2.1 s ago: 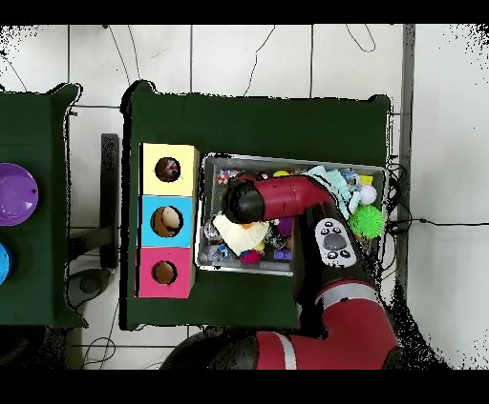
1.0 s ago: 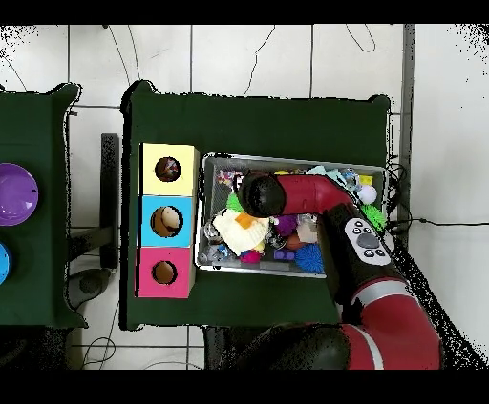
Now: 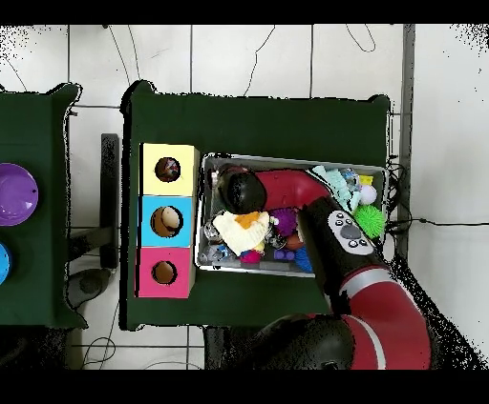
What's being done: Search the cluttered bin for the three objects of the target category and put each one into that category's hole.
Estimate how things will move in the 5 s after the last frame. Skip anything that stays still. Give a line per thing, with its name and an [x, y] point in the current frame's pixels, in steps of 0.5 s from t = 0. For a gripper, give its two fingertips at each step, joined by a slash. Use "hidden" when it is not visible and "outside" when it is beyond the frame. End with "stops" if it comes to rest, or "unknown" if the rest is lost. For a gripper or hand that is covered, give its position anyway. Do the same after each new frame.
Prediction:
gripper: [215, 173]/[229, 171] [213, 177]/[227, 174] [213, 175]/[227, 172] [219, 168]/[233, 164] [225, 165]/[239, 161] [231, 172]/[245, 168] [239, 179]/[253, 176] [241, 181]/[252, 179] [245, 180]/[245, 180] [245, 180]/[245, 180] [248, 172]/[248, 172]

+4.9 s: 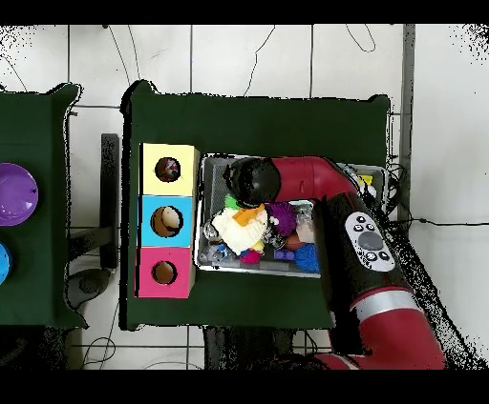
multicolored patterned cloth: hidden [235, 171] [225, 169] [206, 171] [191, 179] [178, 188] [181, 188] [179, 184] [170, 181] [158, 183] [154, 179]
gripper: [246, 176]/[246, 176] [250, 166]/[250, 166] [240, 162]/[240, 162] [221, 163]/[221, 163] [201, 170]/[201, 170] [190, 179]/[190, 179] [192, 179]/[192, 179] [189, 174]/[189, 174] [178, 173]/[178, 173] [163, 174]/[163, 174] [156, 173]/[156, 173]

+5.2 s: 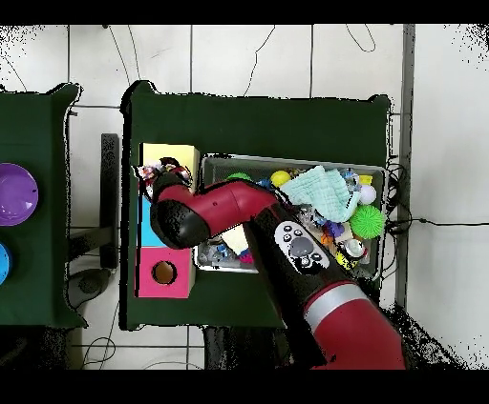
multicolored patterned cloth: [154, 176] [169, 167] [174, 166] [175, 166] [175, 166] [176, 164] [175, 164] [167, 167] [160, 183] stops
gripper: [161, 167]/[161, 167] [178, 159]/[178, 159] [184, 157]/[184, 157] [189, 156]/[189, 156] [192, 155]/[192, 155] [197, 151]/[197, 151] [188, 148]/[188, 148] [176, 152]/[176, 152] [171, 175]/[171, 175] [168, 182]/[168, 182] [167, 172]/[167, 172]

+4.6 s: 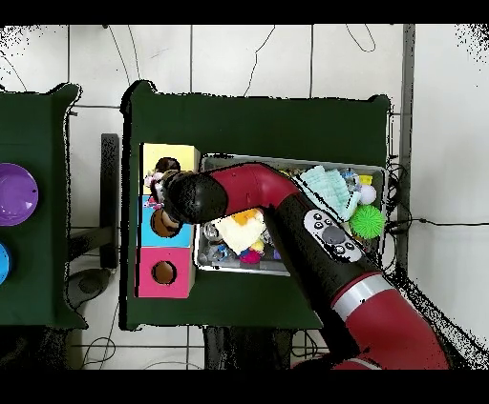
multicolored patterned cloth: [157, 188] [157, 183] [159, 176] [164, 177] [164, 177] [160, 172] [164, 171] stops
gripper: [167, 181]/[167, 181] [167, 169]/[167, 169] [167, 162]/[167, 162] [171, 174]/[171, 174] [172, 172]/[172, 172] [169, 159]/[169, 159] [174, 158]/[174, 158] [176, 165]/[176, 165] stops

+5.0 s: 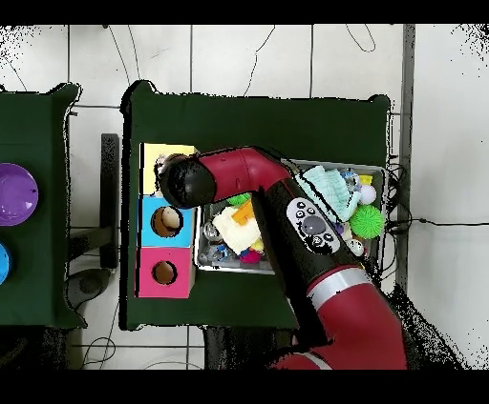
gripper: [177, 164]/[177, 164] [173, 171]/[173, 171] [166, 175]/[166, 175] [167, 175]/[167, 175] [169, 174]/[169, 174] [173, 172]/[173, 172] [173, 171]/[173, 171] [171, 172]/[175, 170] [166, 172]/[177, 168] stops

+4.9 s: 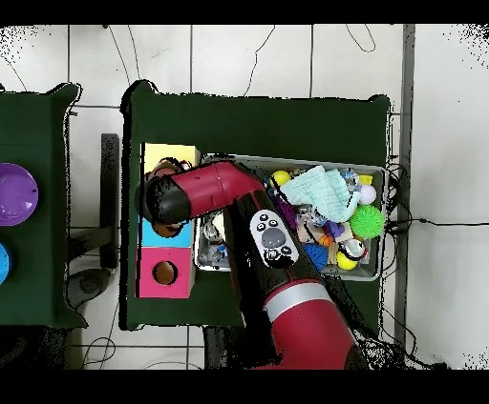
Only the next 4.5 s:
gripper: [166, 170]/[178, 165] [166, 170]/[178, 165] [166, 170]/[178, 166] [166, 171]/[178, 166] [166, 171]/[178, 166] [174, 166]/[175, 166] [183, 158]/[183, 158] [184, 157]/[184, 157] [183, 162]/[183, 162] [177, 168]/[177, 168]

